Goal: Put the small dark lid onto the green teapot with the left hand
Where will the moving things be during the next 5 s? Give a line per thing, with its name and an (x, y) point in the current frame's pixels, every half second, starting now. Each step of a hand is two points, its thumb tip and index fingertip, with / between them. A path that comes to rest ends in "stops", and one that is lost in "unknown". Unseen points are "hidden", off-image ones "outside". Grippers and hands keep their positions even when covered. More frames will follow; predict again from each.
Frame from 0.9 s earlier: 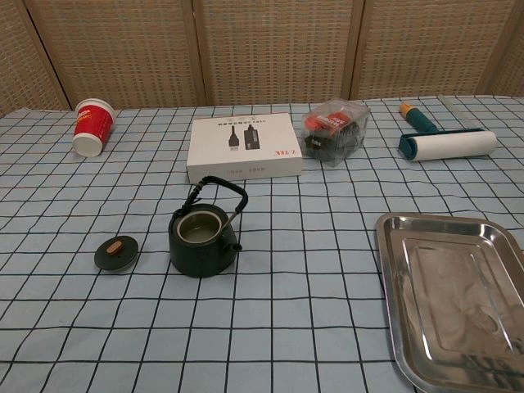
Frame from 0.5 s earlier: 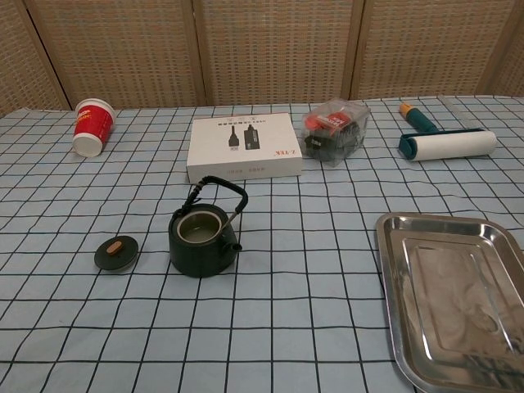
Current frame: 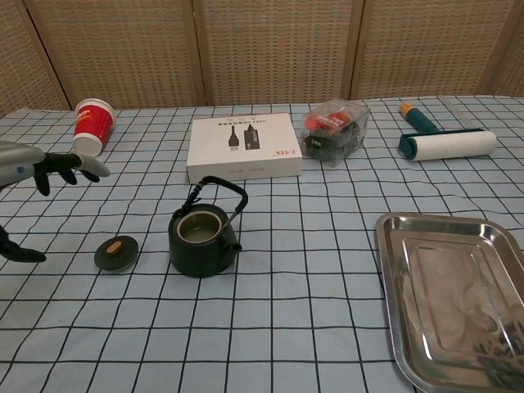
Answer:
small dark lid with wooden knob: (116, 254) (116, 254) (116, 254) (108, 258) (131, 209) (175, 204) (196, 217) (199, 222) stops
left robot hand: (45, 258)/(108, 174) (93, 274)/(149, 222) (100, 277)/(142, 236) (97, 281)/(129, 242) (121, 233)/(151, 191) (165, 228)/(193, 186) (185, 239)/(214, 199) (188, 229)/(242, 159) (159, 166)/(215, 81) (152, 173)/(186, 210) (174, 198)/(217, 218)

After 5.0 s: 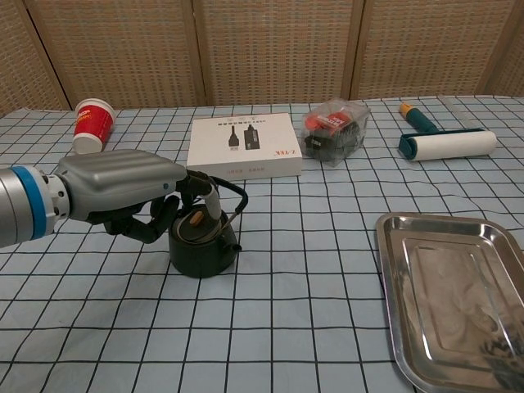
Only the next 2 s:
left robot hand: (174, 198)/(217, 218) (179, 202)/(217, 221) (176, 194)/(215, 203) (123, 144)/(164, 108) (0, 135)/(16, 61)

